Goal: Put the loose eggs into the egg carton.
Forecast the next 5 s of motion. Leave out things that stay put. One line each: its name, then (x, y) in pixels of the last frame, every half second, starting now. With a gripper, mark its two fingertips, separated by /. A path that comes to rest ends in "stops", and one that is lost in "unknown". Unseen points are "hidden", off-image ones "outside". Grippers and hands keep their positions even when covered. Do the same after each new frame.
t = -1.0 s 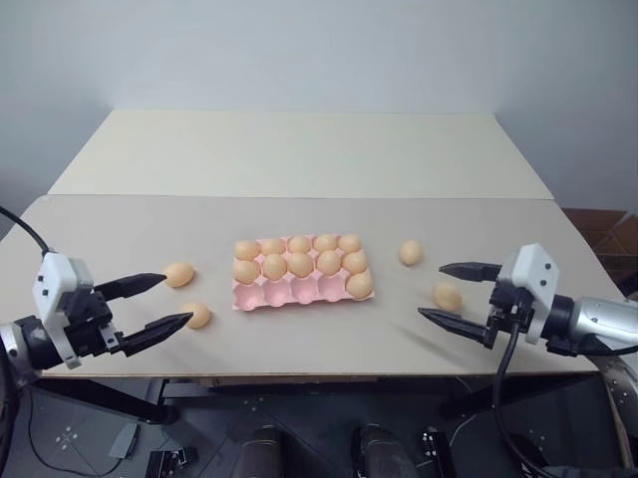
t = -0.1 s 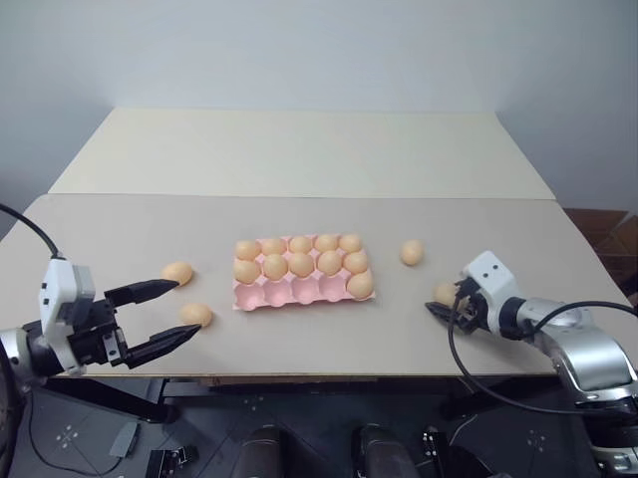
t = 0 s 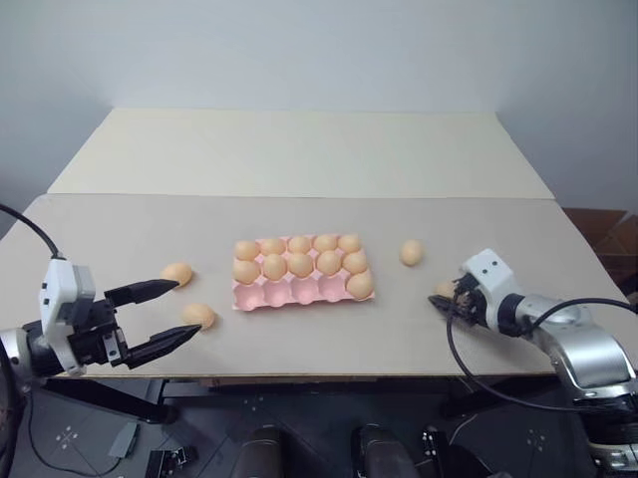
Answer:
brown egg: (448, 293) (353, 265) (323, 287) stops
brown egg: (411, 252) hidden (401, 250) (399, 250) (399, 250) (397, 245) (378, 246) (337, 267) (296, 289) stops
brown egg: (197, 317) (190, 318) stops
brown egg: (176, 274) (167, 279) stops
left gripper: (179, 283)/(202, 326) (181, 282)/(203, 325) (181, 283)/(202, 327) (176, 278)/(198, 321) (177, 273)/(197, 316) (179, 274)/(198, 317) (173, 278)/(194, 320) (159, 281)/(183, 323) (146, 285)/(171, 325) (141, 300)/(170, 332) (163, 312)/(196, 332)
right gripper: (452, 282)/(428, 298) (354, 250)/(332, 270) (353, 269)/(330, 283) (432, 261)/(403, 291) (423, 256)/(397, 283) (403, 234)/(379, 251) (390, 227)/(369, 244) (372, 226)/(348, 253) (354, 225)/(328, 262) (394, 258)/(374, 297) (397, 258)/(377, 296)

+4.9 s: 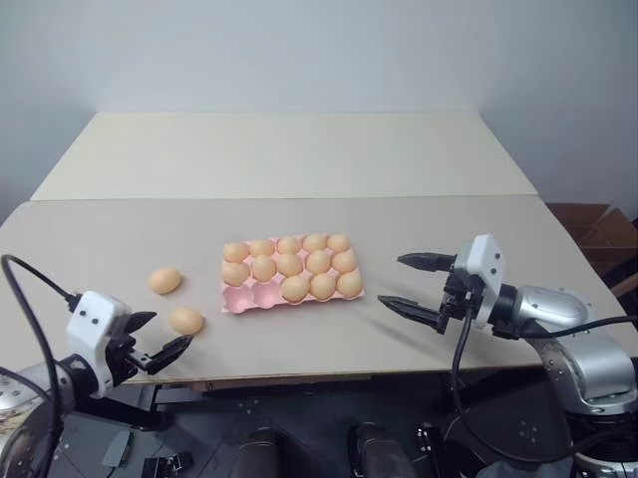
brown egg: (185, 321) (186, 320) (229, 298) (257, 284) (263, 289) stops
brown egg: (164, 280) (163, 280) (166, 279) (167, 279) (167, 279) (168, 279) (168, 279) (172, 279) (184, 276) (206, 285) (228, 293)
left gripper: (158, 314)/(193, 336) (186, 307)/(207, 318) (230, 285)/(249, 299) (242, 271)/(265, 291) (178, 289)/(208, 315) (134, 301)/(170, 326) (130, 293)/(168, 311) (157, 280)/(183, 292) (175, 269)/(197, 280) (165, 273)/(190, 293) (156, 278)/(183, 306)
right gripper: (397, 259)/(377, 297) (398, 253)/(376, 292) (397, 249)/(373, 286) (398, 248)/(372, 284) (399, 250)/(375, 288) (400, 250)/(377, 289) (400, 250)/(378, 288) (402, 247)/(377, 287) (405, 247)/(379, 287) (409, 249)/(385, 290) (414, 251)/(391, 292)

